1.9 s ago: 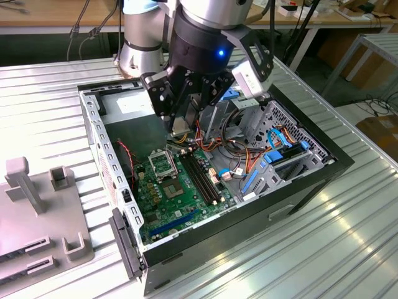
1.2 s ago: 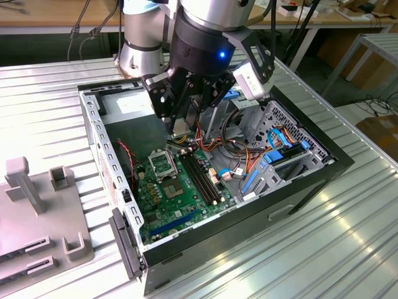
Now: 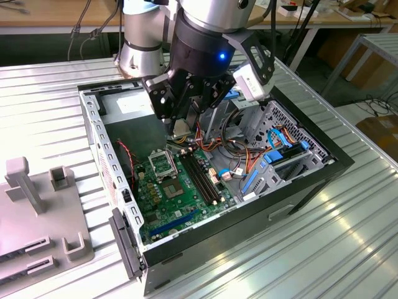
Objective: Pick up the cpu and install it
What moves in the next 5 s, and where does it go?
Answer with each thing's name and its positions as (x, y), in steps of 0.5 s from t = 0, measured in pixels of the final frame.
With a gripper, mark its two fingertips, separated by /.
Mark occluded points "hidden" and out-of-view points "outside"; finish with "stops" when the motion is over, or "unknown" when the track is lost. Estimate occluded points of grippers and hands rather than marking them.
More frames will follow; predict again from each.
square silver CPU: (181, 128) (181, 129) (180, 130) (180, 131) (180, 131) (180, 132) (180, 135) (180, 136) (179, 137) stops
gripper: (189, 126)/(169, 130) (189, 126)/(169, 131) (188, 128)/(169, 133) (188, 129)/(169, 133) (188, 129)/(169, 133) (188, 130)/(168, 135) (187, 132)/(168, 137) (187, 134)/(168, 138) (186, 135)/(168, 139) stops

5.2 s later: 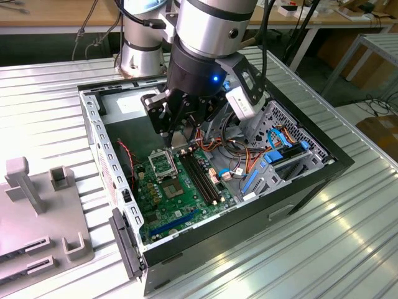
square silver CPU: (178, 140) (178, 141) (178, 142) (178, 143) (178, 143) (181, 144) (182, 147) (182, 150) (182, 154) (182, 157) (181, 160)
gripper: (186, 138)/(167, 142) (186, 138)/(167, 143) (185, 139)/(167, 144) (185, 141)/(167, 145) (185, 141)/(167, 146) (186, 142)/(168, 146) (190, 144)/(173, 149) (190, 148)/(172, 153) (189, 151)/(172, 156) (189, 155)/(172, 160) (188, 159)/(171, 164)

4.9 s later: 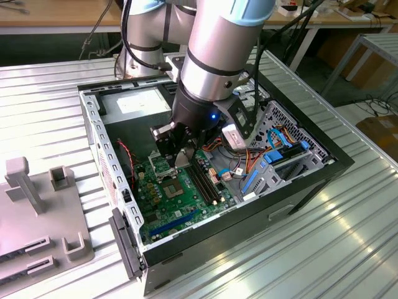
square silver CPU: (181, 159) (179, 163) (177, 166) (178, 167) (178, 169) (178, 171) (177, 175) (175, 178) (175, 181) (174, 183) (174, 185)
gripper: (188, 158)/(171, 163) (187, 162)/(170, 166) (184, 165)/(168, 170) (185, 166)/(169, 171) (185, 167)/(169, 172) (185, 170)/(169, 175) (183, 173)/(167, 178) (183, 175)/(167, 180) (182, 178)/(167, 183) (182, 181)/(167, 186) (181, 183)/(166, 188)

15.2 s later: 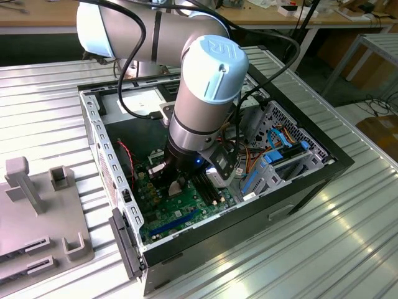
gripper: (180, 185)/(166, 190) (180, 185)/(166, 191) (181, 185)/(166, 190) (181, 185)/(166, 190) (181, 185)/(166, 190) (181, 185)/(166, 191) (181, 185)/(166, 191) (181, 185)/(166, 191) (181, 185)/(166, 191) (183, 184)/(163, 191) (175, 184)/(173, 185)

